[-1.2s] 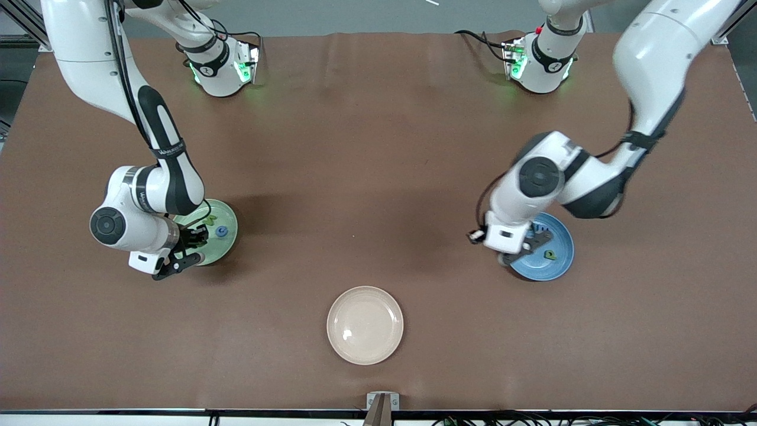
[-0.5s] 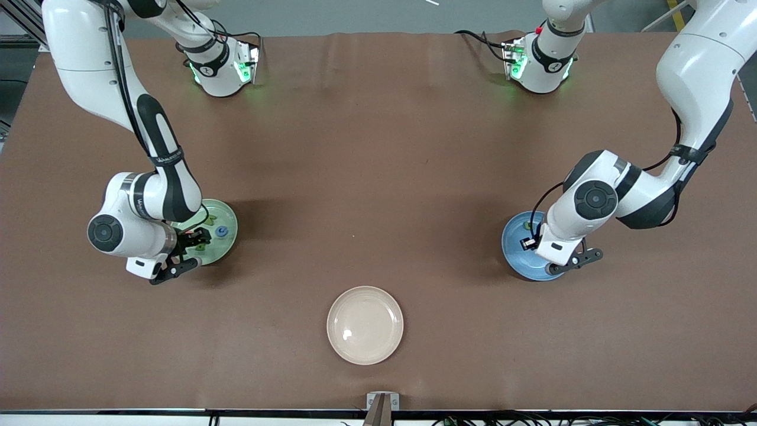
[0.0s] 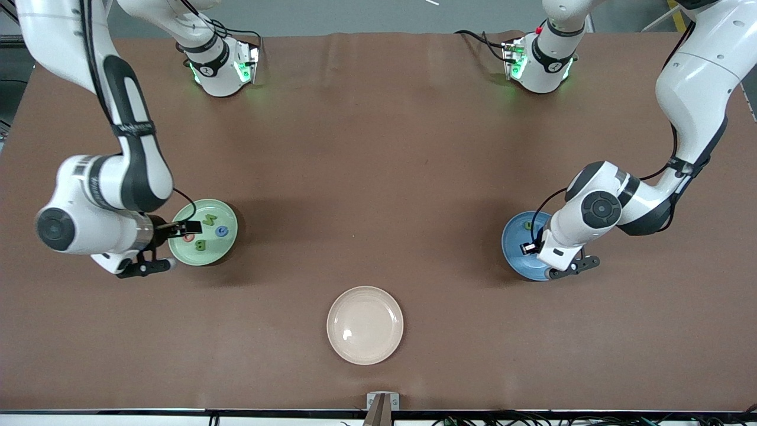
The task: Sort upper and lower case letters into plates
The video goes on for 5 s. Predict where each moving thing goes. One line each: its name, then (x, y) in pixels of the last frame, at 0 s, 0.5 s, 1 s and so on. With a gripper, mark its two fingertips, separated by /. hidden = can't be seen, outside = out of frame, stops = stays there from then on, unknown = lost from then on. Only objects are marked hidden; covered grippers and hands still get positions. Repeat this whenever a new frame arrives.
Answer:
robot's left gripper: (530, 252)/(539, 249) (526, 251)/(535, 249) (524, 252)/(538, 248) (529, 262)/(558, 251) (535, 263)/(564, 253) (550, 257)/(581, 251) (556, 248)/(589, 245) (548, 244)/(582, 241) (571, 240)/(606, 236) (620, 201)/(662, 197) (655, 166)/(704, 163)
robot's right gripper: (168, 235)/(199, 229) (113, 225)/(150, 222) (99, 222)/(138, 224) (74, 221)/(115, 225) (72, 224)/(115, 223) (66, 212)/(109, 212) (68, 205)/(110, 205) (62, 191)/(104, 191) (61, 177)/(104, 177) (54, 171)/(98, 171) (48, 167)/(93, 167)

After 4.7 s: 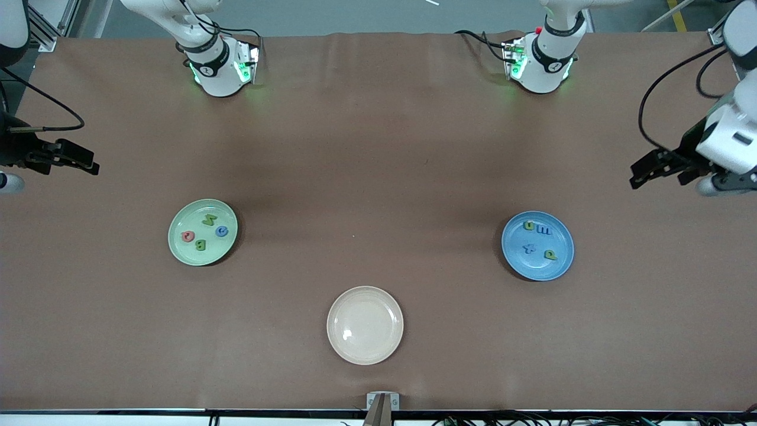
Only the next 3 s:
robot's left gripper: (633, 186)/(677, 182) (665, 163)/(717, 160) (667, 168)/(718, 164) (653, 164)/(702, 161) stops
robot's right gripper: (52, 171)/(97, 171) (48, 163)/(93, 163) (48, 159)/(93, 159) (43, 154)/(89, 153) (37, 145)/(84, 144) stops

